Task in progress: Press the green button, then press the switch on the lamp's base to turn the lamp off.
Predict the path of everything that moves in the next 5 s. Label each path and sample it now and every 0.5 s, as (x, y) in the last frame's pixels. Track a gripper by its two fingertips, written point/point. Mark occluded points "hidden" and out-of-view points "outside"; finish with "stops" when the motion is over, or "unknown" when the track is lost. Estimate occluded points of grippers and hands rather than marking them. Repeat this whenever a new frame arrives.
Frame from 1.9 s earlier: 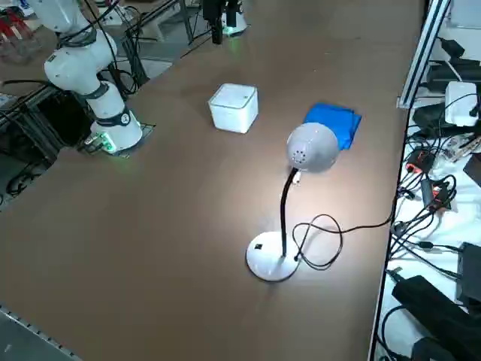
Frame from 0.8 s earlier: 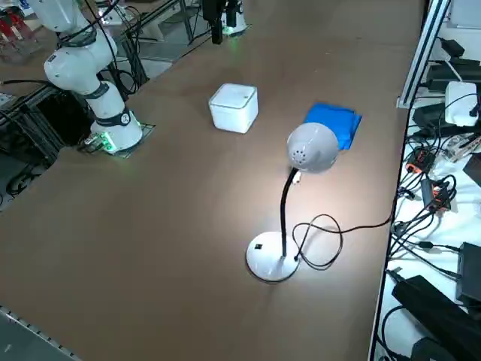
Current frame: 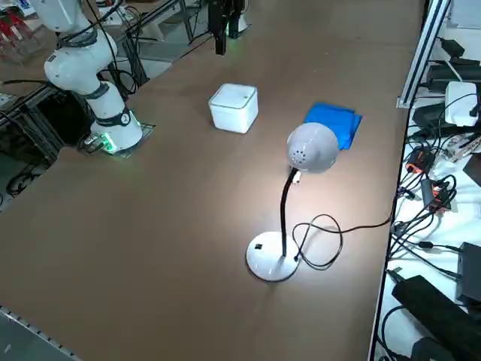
gripper: (220, 53)/(234, 38) (239, 75)/(241, 72) (277, 117)/(278, 116) (289, 143)/(290, 142) (299, 153)/(299, 153) (298, 162)/(298, 161) (298, 162)/(298, 162) (298, 163)/(298, 163) (298, 163)/(298, 163) (297, 153)/(298, 153) (287, 137)/(287, 136)

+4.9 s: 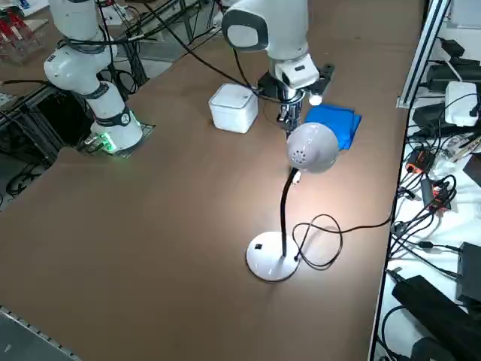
gripper: (292, 138)/(293, 137) (263, 145)/(263, 145) (232, 185)/(233, 184) (241, 224)/(242, 224) (248, 239)/(249, 238) (252, 241)/(252, 241) (255, 243)/(256, 243) (257, 242)/(257, 242) (256, 243)/(257, 242) (255, 244)/(255, 243) (259, 235)/(259, 235)

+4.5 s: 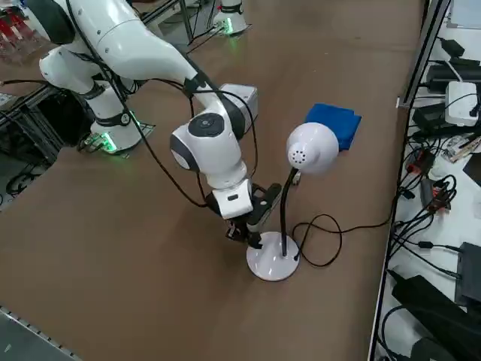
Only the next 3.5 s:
gripper: (255, 244)/(255, 243) (259, 235)/(259, 235) (237, 191)/(239, 188) (218, 136)/(231, 118) (252, 78)/(263, 59) (250, 33)/(261, 17) (229, 41)/(243, 25) (219, 42)/(233, 26)

